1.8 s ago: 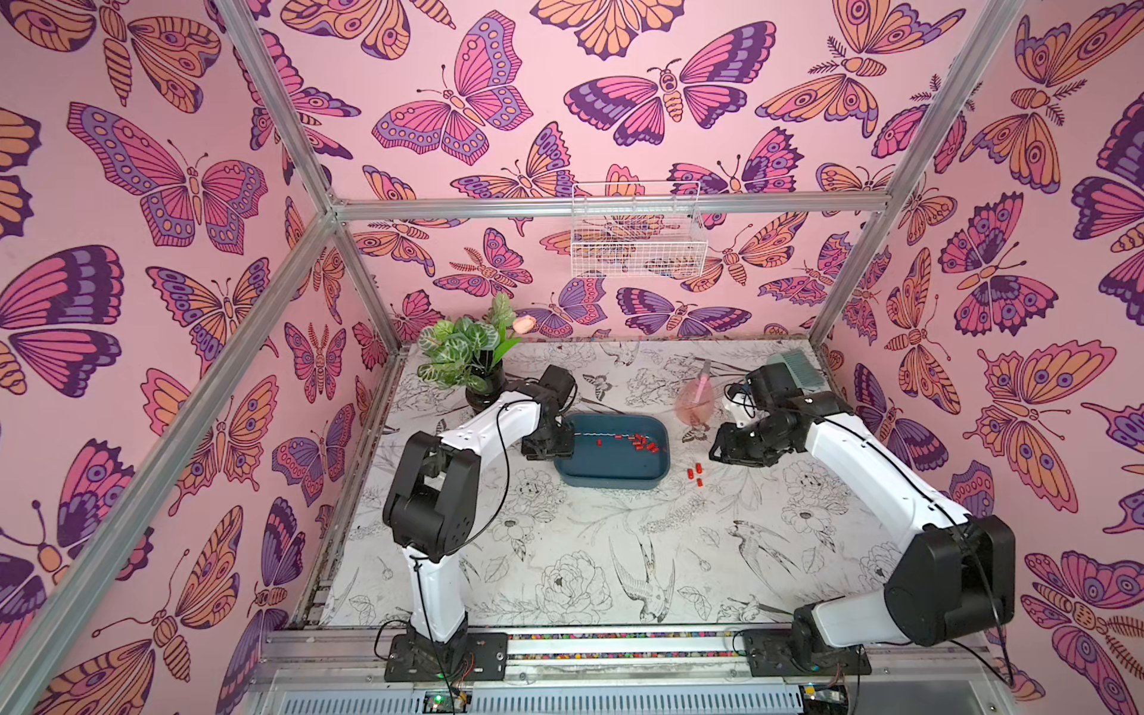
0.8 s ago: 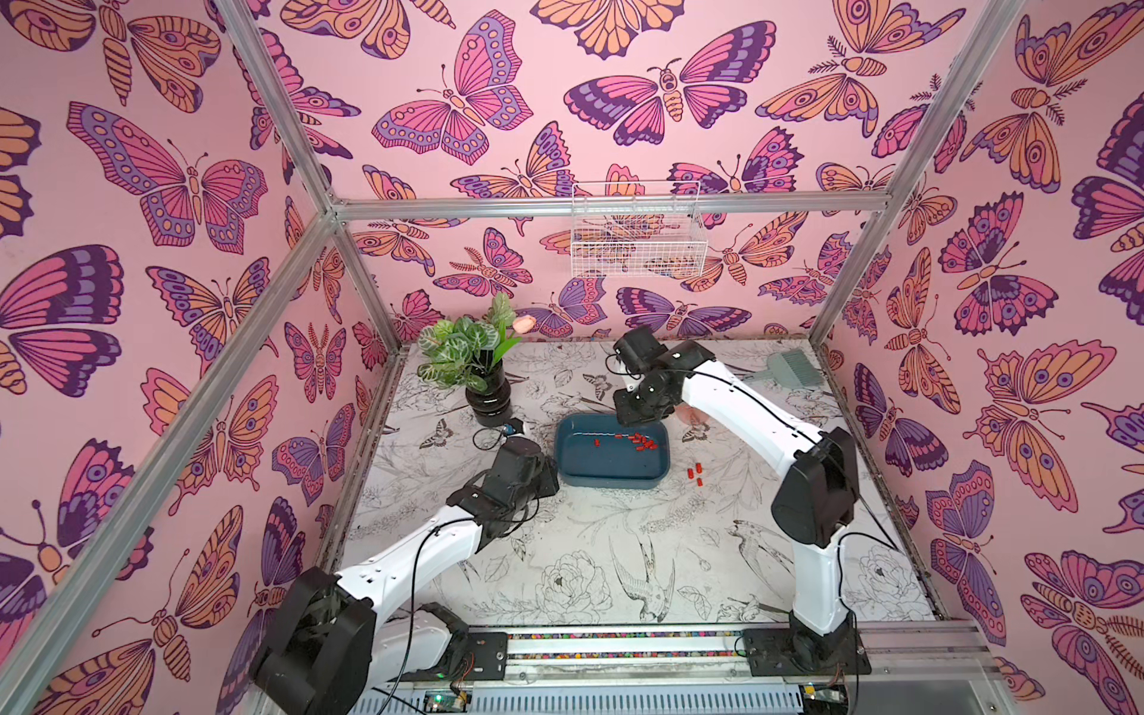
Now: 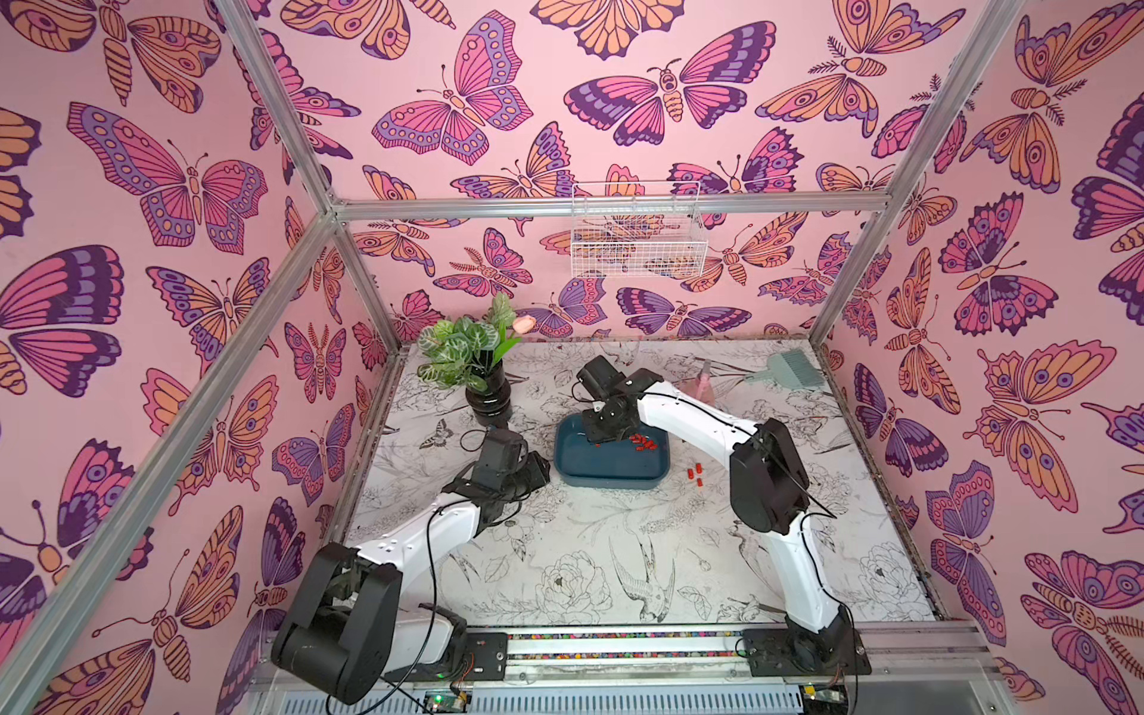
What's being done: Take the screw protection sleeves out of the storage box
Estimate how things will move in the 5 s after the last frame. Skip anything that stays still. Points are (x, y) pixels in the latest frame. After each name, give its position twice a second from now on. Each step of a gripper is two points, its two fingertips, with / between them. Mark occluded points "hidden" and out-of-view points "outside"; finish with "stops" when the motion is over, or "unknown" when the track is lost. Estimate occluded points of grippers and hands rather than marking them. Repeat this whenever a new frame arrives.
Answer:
robot's right gripper: (589, 437)/(605, 434) (592, 447)/(606, 445) (590, 443)/(600, 442) (592, 447)/(603, 445) (591, 443)/(601, 442) (594, 445)/(600, 444) (595, 441)/(598, 441) (598, 420)/(601, 419) (644, 436)/(648, 436) (696, 457)/(699, 457) (693, 464)/(696, 464)

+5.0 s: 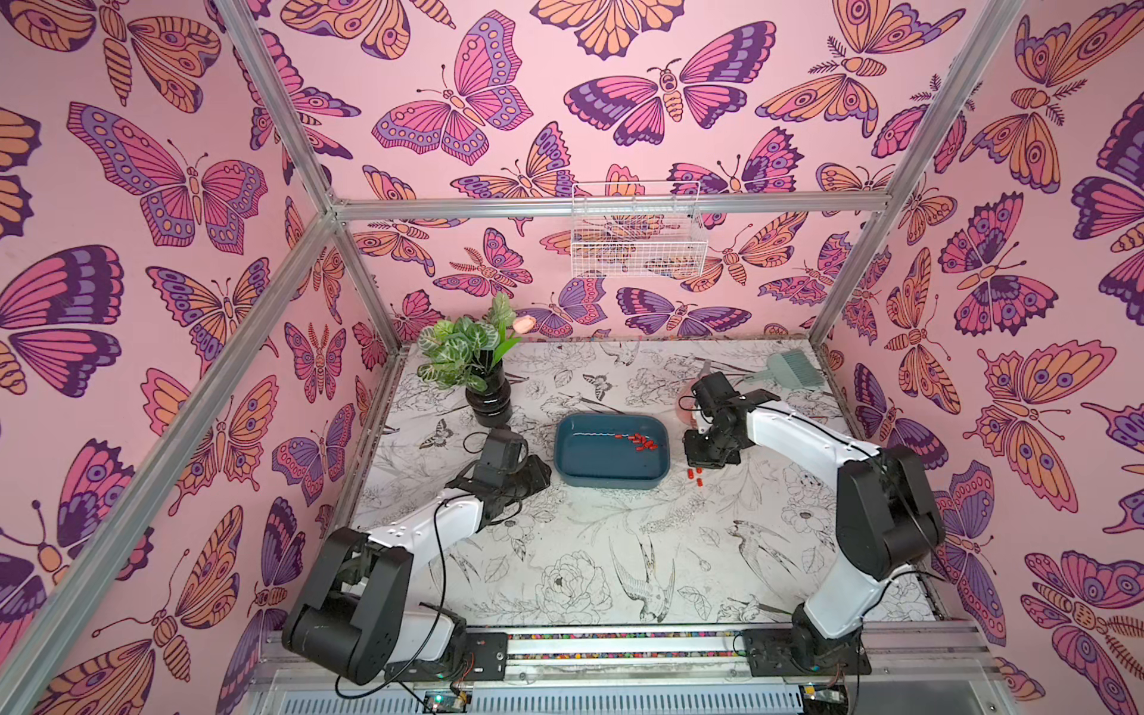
robot's right gripper: (693, 464)/(696, 464) (680, 457)/(684, 458) (683, 459)/(687, 459) (682, 458)/(692, 459) (687, 440)/(704, 440) (666, 428)/(686, 427) (627, 429)/(646, 426) (618, 430)/(633, 429) (611, 424)/(625, 423) stops

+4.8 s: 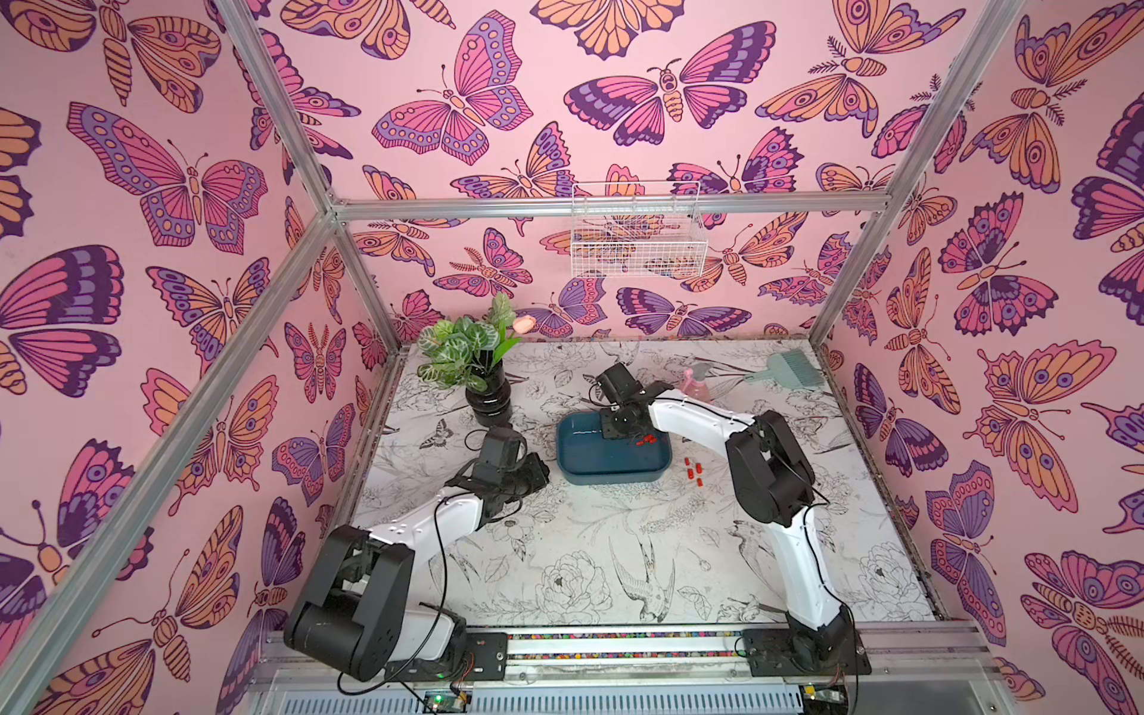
robot's right gripper: (607, 429)/(621, 427) (607, 428)/(620, 426) (607, 430)/(620, 429) (609, 432)/(617, 431) (612, 434)/(617, 434) (620, 429)/(623, 428) (652, 434)/(655, 434) (692, 453)/(695, 453) (704, 464)/(711, 465) (690, 459)/(704, 461) (673, 445)/(691, 446)

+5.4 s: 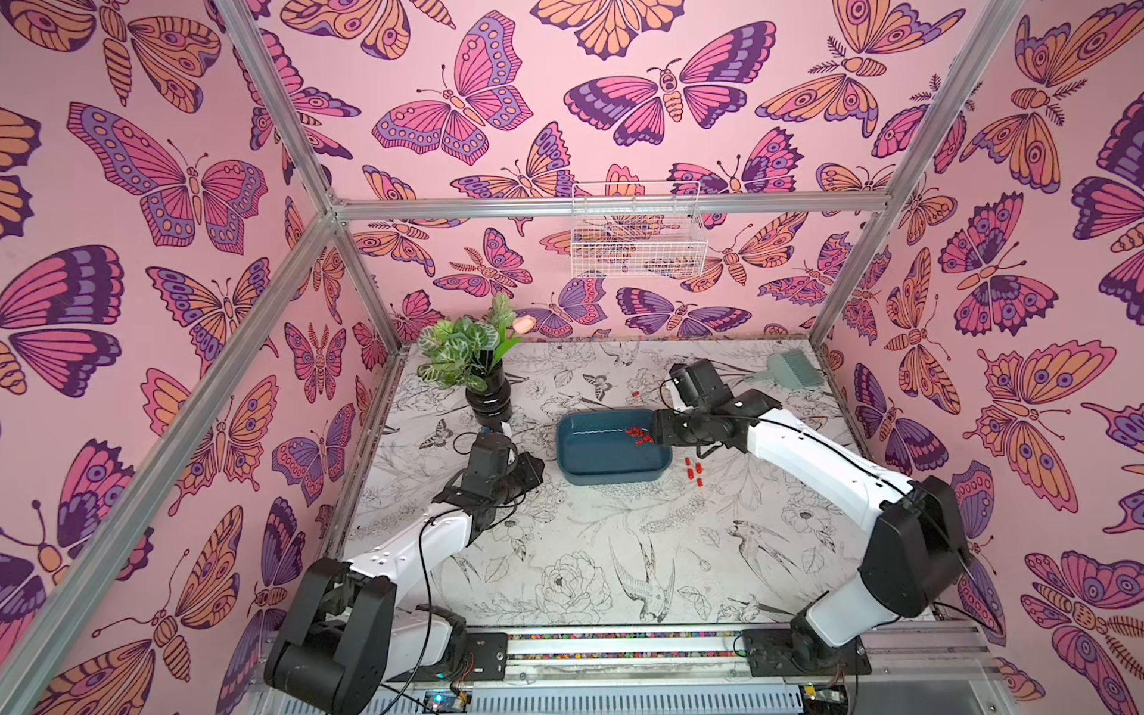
robot's right gripper: (650, 432)/(676, 432) (629, 432)/(644, 430) (625, 432)/(636, 431) (631, 439)/(641, 438) (631, 441)/(646, 440) (632, 446)/(646, 445) (628, 445)/(641, 444) (626, 445)/(638, 444) (629, 444)/(636, 444) (627, 436)/(632, 436) (634, 430)/(639, 430)

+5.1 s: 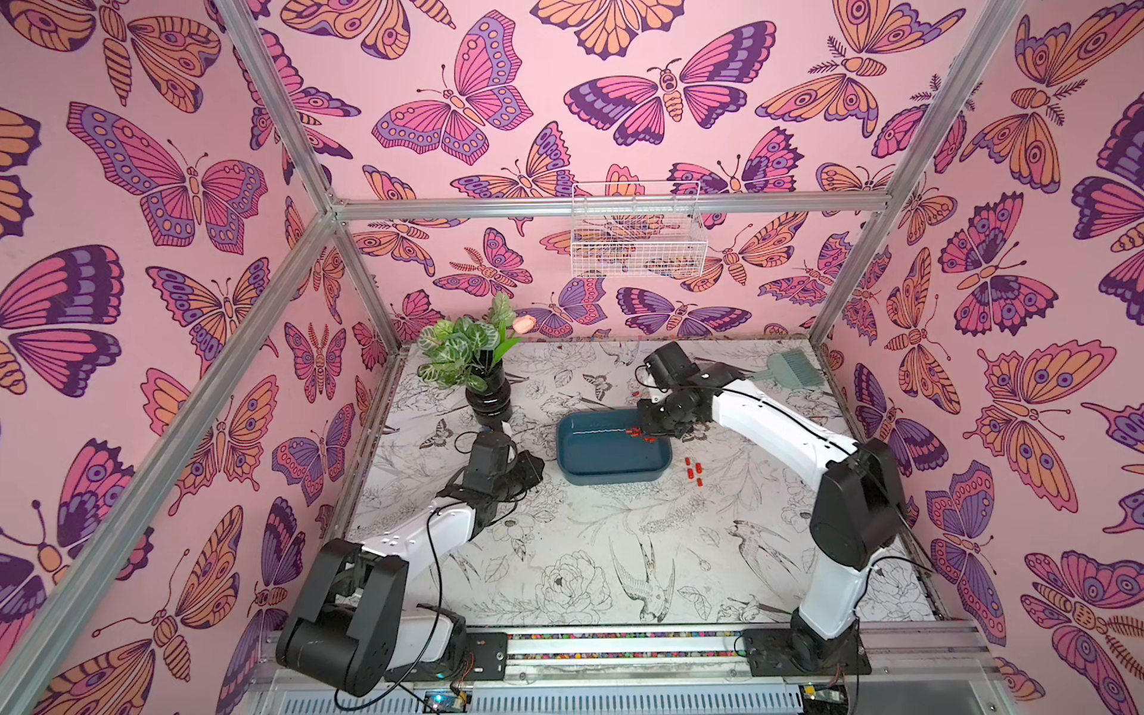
robot's right gripper: (642, 430)/(647, 430) (693, 451)/(697, 451) (702, 467)/(706, 468) (708, 478)/(712, 478) (708, 479)/(712, 480) (701, 475)/(711, 476) (704, 452)/(721, 454) (663, 427)/(677, 427) (636, 419)/(646, 418) (628, 427)/(638, 426) (625, 436)/(638, 435)

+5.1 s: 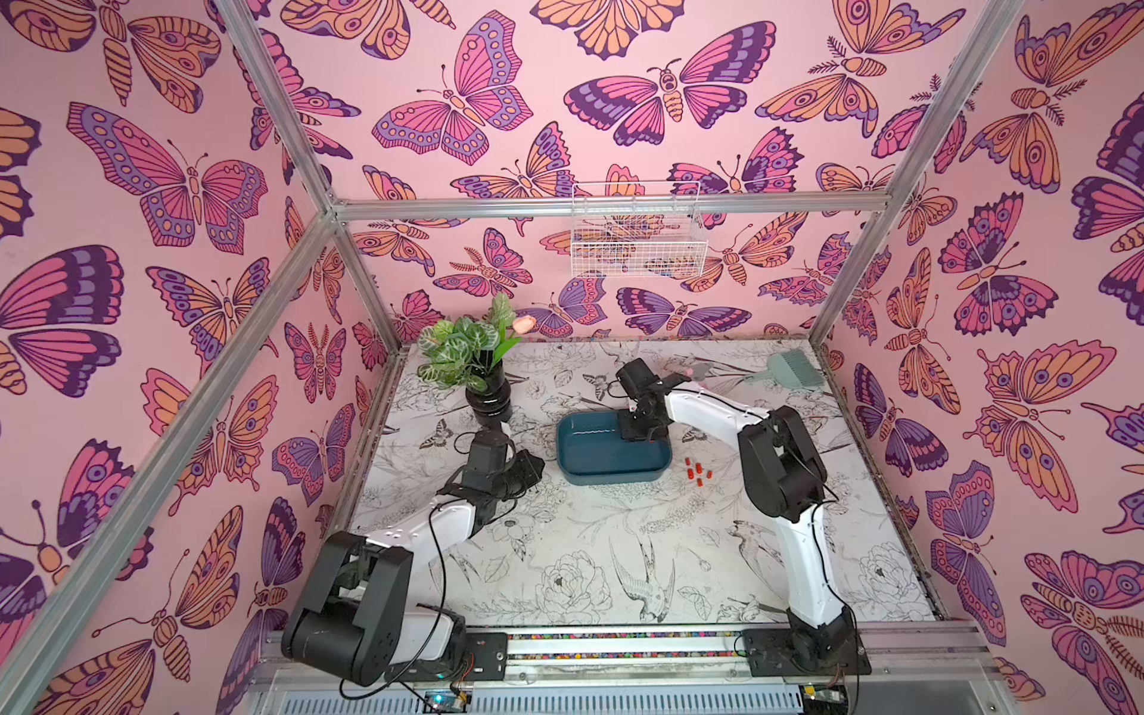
robot's right gripper: (625, 436)/(638, 435) (623, 435)/(639, 434) (626, 435)/(635, 434) (629, 435)/(633, 435) (631, 425)/(633, 425) (639, 425)/(641, 425) (668, 434)/(670, 434) (702, 461)/(703, 461) (705, 460)/(706, 460) (693, 450)/(695, 450) (693, 453)/(695, 453)

